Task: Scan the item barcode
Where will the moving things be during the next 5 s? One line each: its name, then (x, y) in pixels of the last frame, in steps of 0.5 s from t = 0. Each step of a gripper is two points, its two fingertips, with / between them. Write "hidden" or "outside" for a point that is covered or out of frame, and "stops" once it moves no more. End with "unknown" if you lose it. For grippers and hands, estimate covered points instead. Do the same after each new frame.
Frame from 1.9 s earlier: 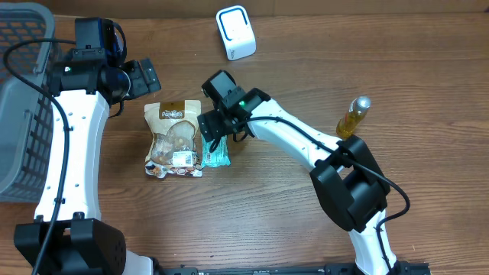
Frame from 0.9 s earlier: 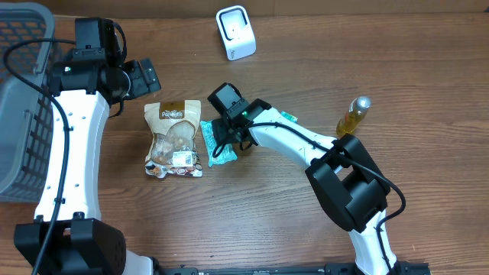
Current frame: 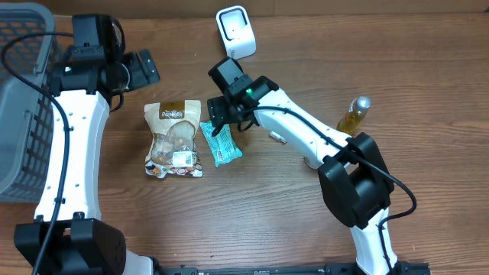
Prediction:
teal wipes packet: (221, 141) (221, 141) (221, 141) (221, 141) (221, 141) (221, 141) (230, 138) (241, 134) (245, 132) stops
robot's left gripper: (113, 84)/(151, 69) (128, 91)/(157, 79) (187, 120)/(187, 120) (210, 142)/(210, 142) (186, 139)/(186, 139) (181, 133)/(181, 132) (192, 122)/(193, 121) (217, 115)/(217, 115) (223, 121)/(223, 121) (221, 119)/(221, 119) (221, 117)/(221, 117)
robot's right gripper: (215, 116)/(238, 111) (229, 111)/(253, 111) (229, 118)/(252, 116) (225, 123)/(244, 121) (221, 108)/(223, 108) (214, 125)/(215, 125) (238, 127)/(238, 127) (257, 106)/(258, 106) (271, 112)/(273, 112) (272, 109)/(275, 110) (259, 131)/(263, 131)

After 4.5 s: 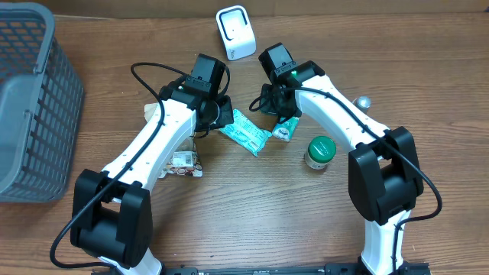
robot's left gripper: (221, 119)/(221, 119) (221, 117)/(221, 117) (220, 119)/(220, 119) (221, 117)/(221, 117) (220, 117)/(221, 117) (220, 118)/(221, 118) (220, 117)/(221, 117) (219, 117)/(219, 117) (216, 116)/(217, 116) (217, 121)/(217, 121) (190, 110)/(190, 110)
robot's right gripper: (272, 109)/(275, 110) (259, 131)/(263, 131) (256, 110)/(287, 119) (259, 108)/(290, 117) (259, 108)/(290, 117) (259, 108)/(290, 117) (259, 108)/(290, 117) (259, 108)/(290, 117) (259, 108)/(290, 117) (254, 101)/(285, 110) (251, 120)/(258, 121)

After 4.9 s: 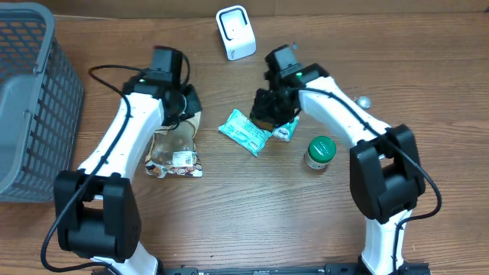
teal wipes packet: (245, 132) (245, 132) (245, 133) (234, 137) (228, 138) stops
small teal tissue pack: (286, 126) (292, 125) (296, 124) hidden (298, 124) stops
robot's left gripper: (191, 110)/(191, 110) (191, 114)/(192, 114) (191, 118)/(191, 118) (191, 118)/(191, 118) (196, 123)/(196, 123) (211, 134)/(212, 133) (214, 141)/(214, 141) (214, 128)/(214, 128) (221, 131)/(222, 131) (223, 130)/(223, 130) (213, 119)/(213, 119)
robot's right gripper: (254, 117)/(263, 119) (273, 130)/(281, 131) (266, 114)/(273, 115) (252, 146)/(258, 147) (241, 127)/(254, 129) (240, 118)/(254, 119) (240, 125)/(254, 125) (242, 127)/(242, 127) (229, 139)/(229, 139) (237, 149)/(237, 149) (229, 125)/(241, 125)

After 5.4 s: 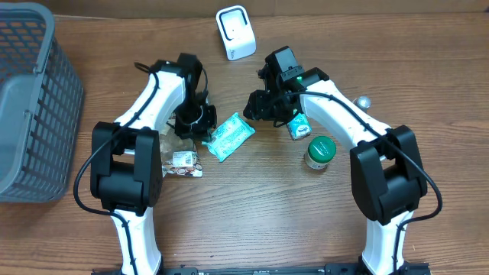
teal wipes packet: (228, 137) (230, 135) (228, 135) (228, 98) (228, 61) (228, 26) (231, 10) (234, 21) (235, 33) stops
robot's left gripper: (211, 141)/(211, 141) (213, 140)/(213, 140) (212, 140)/(212, 140) (211, 132)/(211, 132) (167, 50)/(168, 50) (94, 57)/(134, 43) stops
robot's right gripper: (246, 116)/(262, 116) (241, 127)/(254, 128) (231, 133)/(239, 135) (241, 129)/(243, 129) (244, 78)/(245, 78) (238, 14)/(239, 13) (239, 13)/(240, 13) (241, 20)/(241, 20) (237, 33)/(238, 32) (236, 27)/(236, 26) (246, 39)/(247, 38)

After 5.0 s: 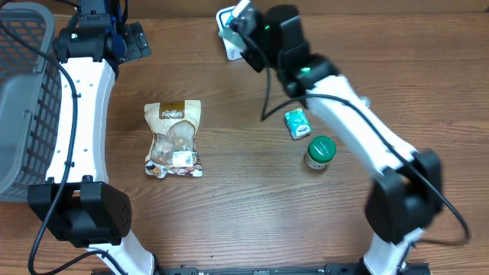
teal wipes packet: (235, 32) (252, 134) (261, 139) (261, 139) (275, 139) (288, 138) (292, 132) stops
small teal tissue pack: (298, 124) (298, 124) (298, 124) (298, 124) (305, 122) (311, 120) hidden hidden (317, 119) stops
beige and brown snack pouch: (173, 138) (173, 138) (173, 138) (173, 138) (173, 138) (173, 138) (173, 138) (173, 138) (173, 138) (196, 141) (228, 146)
robot's left gripper: (95, 58)/(135, 44) (94, 57)/(135, 44) (95, 57)/(135, 44) (95, 57)/(135, 44) (95, 57)/(135, 44) (95, 57)/(135, 44) (95, 57)/(135, 44) (112, 81)/(137, 74) (148, 140)/(150, 139) (173, 148)/(178, 147) (205, 143)/(210, 143)
robot's right gripper: (246, 39)/(247, 38) (259, 127)/(259, 127) (254, 121)/(282, 104) (217, 120)/(237, 116) (235, 125)/(240, 126) (269, 140)/(278, 141) (235, 118)/(255, 116) (229, 123)/(251, 120) (233, 121)/(255, 118) (246, 115)/(269, 113) (244, 117)/(267, 113)

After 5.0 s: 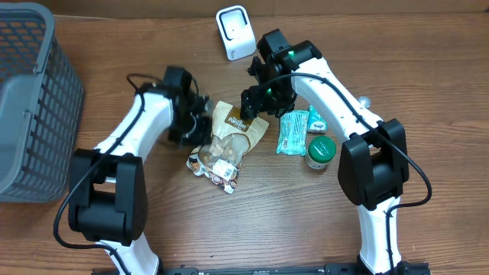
beige and brown snack pouch: (228, 146) (228, 146) (228, 146) (228, 147) (227, 144) (227, 146) (227, 149) (228, 152) (225, 155) stops
robot's left gripper: (205, 143)/(210, 143) (204, 145)/(208, 144) (202, 161)/(205, 161) (200, 161)/(203, 161) (199, 159)/(202, 159) (202, 152)/(204, 152) (200, 172)/(202, 172) (189, 156)/(192, 155) (195, 162)/(200, 161) (190, 166)/(195, 165) (189, 164)/(192, 164)
robot's right gripper: (244, 117)/(267, 113) (243, 117)/(266, 112) (236, 127)/(255, 118) (234, 132)/(252, 122) (228, 129)/(248, 117) (227, 126)/(247, 114) (227, 120)/(248, 106) (233, 133)/(257, 125) (231, 131)/(256, 126) (233, 134)/(259, 131) (225, 138)/(250, 137)

